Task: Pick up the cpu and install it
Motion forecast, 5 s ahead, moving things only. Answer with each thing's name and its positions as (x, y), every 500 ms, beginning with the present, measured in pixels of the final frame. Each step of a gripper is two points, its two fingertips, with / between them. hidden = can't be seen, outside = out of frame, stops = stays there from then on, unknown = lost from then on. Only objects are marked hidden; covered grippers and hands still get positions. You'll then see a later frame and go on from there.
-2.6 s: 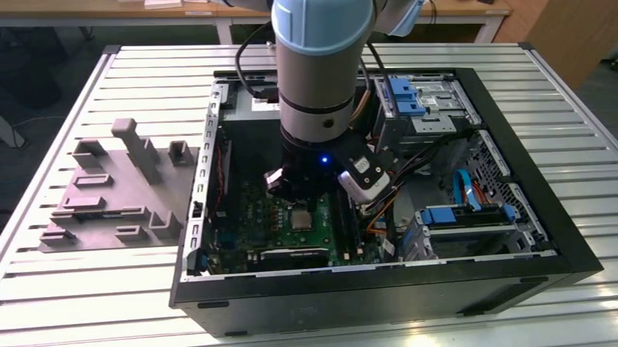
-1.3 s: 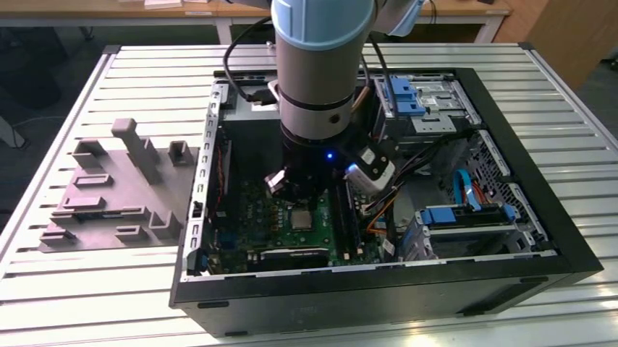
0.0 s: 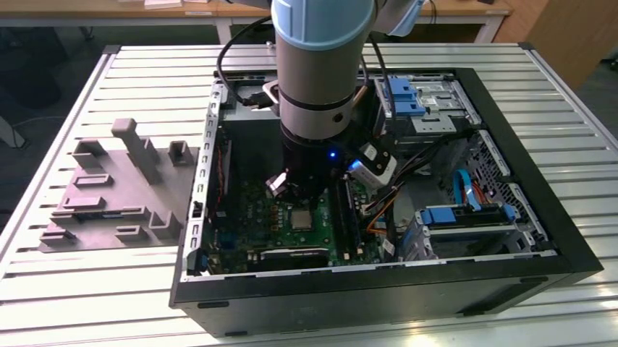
gripper: (313, 208)/(313, 208) (313, 208)/(313, 208) (313, 208)/(313, 208) (313, 207)/(313, 208) (313, 198)/(313, 199) (316, 194)/(316, 194) (315, 195)/(315, 195) (322, 194)/(322, 194) (327, 190)/(327, 190) stops

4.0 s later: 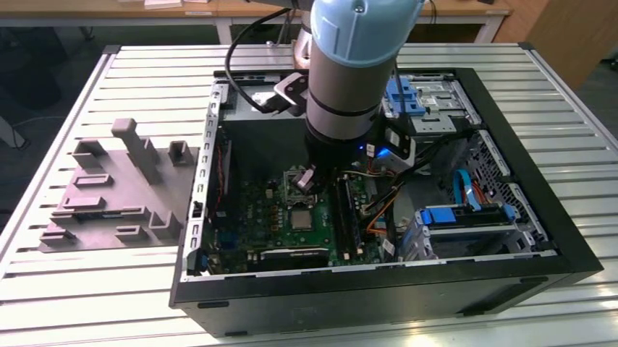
gripper: (327, 190)/(327, 190) (327, 190)/(326, 190) (328, 189)/(328, 189) (331, 185)/(330, 186) (331, 180)/(331, 180) (331, 177)/(331, 177) stops

